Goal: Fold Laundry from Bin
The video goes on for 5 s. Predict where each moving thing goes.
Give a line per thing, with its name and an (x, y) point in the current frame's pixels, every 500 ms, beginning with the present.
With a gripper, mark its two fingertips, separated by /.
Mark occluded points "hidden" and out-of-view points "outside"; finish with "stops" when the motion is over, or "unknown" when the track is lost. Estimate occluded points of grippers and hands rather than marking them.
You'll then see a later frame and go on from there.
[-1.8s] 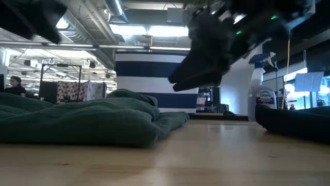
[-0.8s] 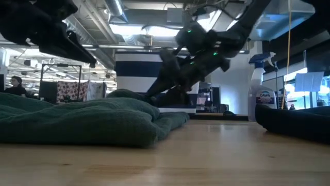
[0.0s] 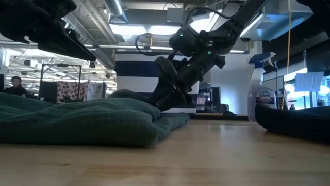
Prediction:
dark green garment: (85, 120) (85, 120) (85, 120) (85, 120) (85, 120) (86, 119) (88, 118) (94, 113) (95, 117) (95, 120) (95, 121)
robot's left gripper: (95, 59)/(90, 58) (95, 60)/(90, 59) (96, 60)/(90, 60) (95, 61)/(89, 61) (95, 61)/(89, 61) (98, 65)/(92, 64) (97, 65)/(91, 64) (97, 65)/(91, 64) (96, 66)/(89, 64) (97, 55)/(88, 51) (106, 56)/(89, 53)
robot's right gripper: (149, 104)/(157, 112) (153, 98)/(160, 106) (148, 95)/(155, 106) (144, 95)/(149, 106) (150, 95)/(150, 97) (144, 101)/(141, 103) (156, 92)/(155, 92) (162, 59)/(162, 60) (180, 64)/(180, 64) (182, 84)/(182, 85) (184, 76)/(182, 78)

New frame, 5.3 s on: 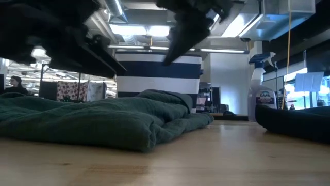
dark green garment: (95, 121) (95, 121) (92, 124) (91, 126) (92, 127) (92, 127) (92, 127) (89, 126) (85, 124) (88, 120) (97, 120)
robot's left gripper: (124, 74)/(113, 76) (149, 78)/(135, 82) (131, 132)/(120, 138) (93, 141)/(73, 147) (95, 42)/(86, 40) (80, 80)/(76, 78) (87, 83)/(84, 82) (90, 81)/(87, 80) (89, 81)/(86, 79) (83, 75)/(77, 74) (51, 92)/(45, 90)
robot's right gripper: (170, 65)/(166, 67) (166, 99)/(166, 98) (169, 114)/(169, 113) (169, 119)/(169, 118) (174, 84)/(172, 84) (201, 108)/(190, 100) (195, 133)/(166, 98) (179, 150)/(154, 114) (164, 137)/(149, 112) (157, 100)/(157, 99) (179, 114)/(178, 114)

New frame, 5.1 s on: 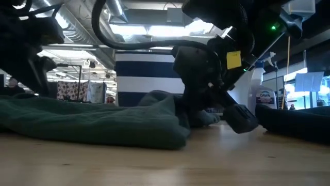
dark green garment: (98, 120) (101, 118) (104, 123) (105, 125) (105, 125) (105, 125) (105, 125) (105, 126) (105, 126) (105, 125) (115, 119)
robot's left gripper: (46, 95)/(39, 92) (57, 90)/(52, 84) (59, 114)/(62, 104) (68, 116)/(71, 103) (72, 121)/(75, 107) (80, 122)/(81, 107) (87, 118)/(86, 107) (87, 116)/(86, 110) (85, 115)/(83, 109) (85, 115)/(83, 109) (89, 114)/(89, 114)
robot's right gripper: (181, 117)/(180, 117) (178, 89)/(174, 82) (189, 69)/(190, 79) (176, 50)/(183, 76) (190, 48)/(197, 80) (208, 41)/(215, 68) (217, 68)/(229, 92) (195, 98)/(225, 132) (174, 99)/(203, 134) (171, 110)/(193, 135) (180, 120)/(181, 121)

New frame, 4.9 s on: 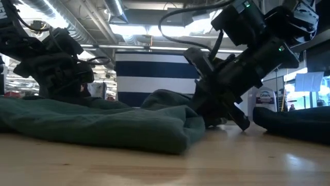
dark green garment: (107, 123) (147, 101) (188, 62) (238, 30) (279, 37) (292, 29) (305, 20) (314, 24) (317, 45) (316, 74) (312, 95)
robot's left gripper: (89, 116)/(89, 115) (106, 77)/(106, 77) (132, 19)/(132, 19) (153, 0)/outside outside outside outside outside outside (296, 26)/(299, 20) (271, 72)/(280, 63)
robot's right gripper: (181, 122)/(182, 123) (187, 70)/(187, 71) (227, 15)/(227, 16) outside outside outside outside outside outside outside outside

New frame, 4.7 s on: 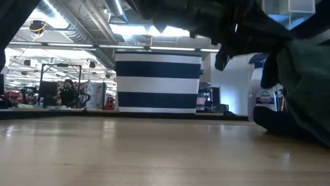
dark green garment: (316, 87) (310, 101) (306, 104) (306, 104) (306, 104) (306, 104) (307, 104) (308, 106) stops
robot's left gripper: (289, 42)/(295, 33) (263, 72)/(271, 62) (237, 56)/(242, 47) (230, 38)/(231, 31) (160, 24)/(160, 18) (154, 25)/(155, 19) (153, 24)/(154, 18) (153, 23)/(153, 16) (152, 21)/(152, 13) (150, 16)/(149, 7) (151, 13)/(150, 4)

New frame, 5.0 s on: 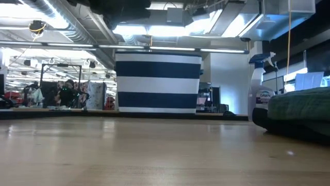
navy and white striped bin: (158, 83) (158, 83) (158, 83) (158, 83) (158, 83) (158, 83) (158, 83) (156, 80) (154, 75) (153, 71) (151, 78)
robot's left gripper: (151, 13)/(150, 4) (151, 10)/outside (152, 11)/(151, 2) outside (159, 17)/(159, 15) (149, 28)/(149, 26) (142, 49)/(144, 49) (144, 61)/(145, 63) (146, 62)/(146, 62) (140, 37)/(140, 37) (135, 50)/(135, 50)
robot's right gripper: outside outside (319, 99)/(319, 99) (251, 18)/(251, 18) (194, 14)/(194, 14) (189, 5)/(189, 5) (189, 13)/(189, 13) (189, 18)/(189, 18) (189, 20)/(190, 20) (190, 14)/(191, 17) (191, 19)/(192, 22)

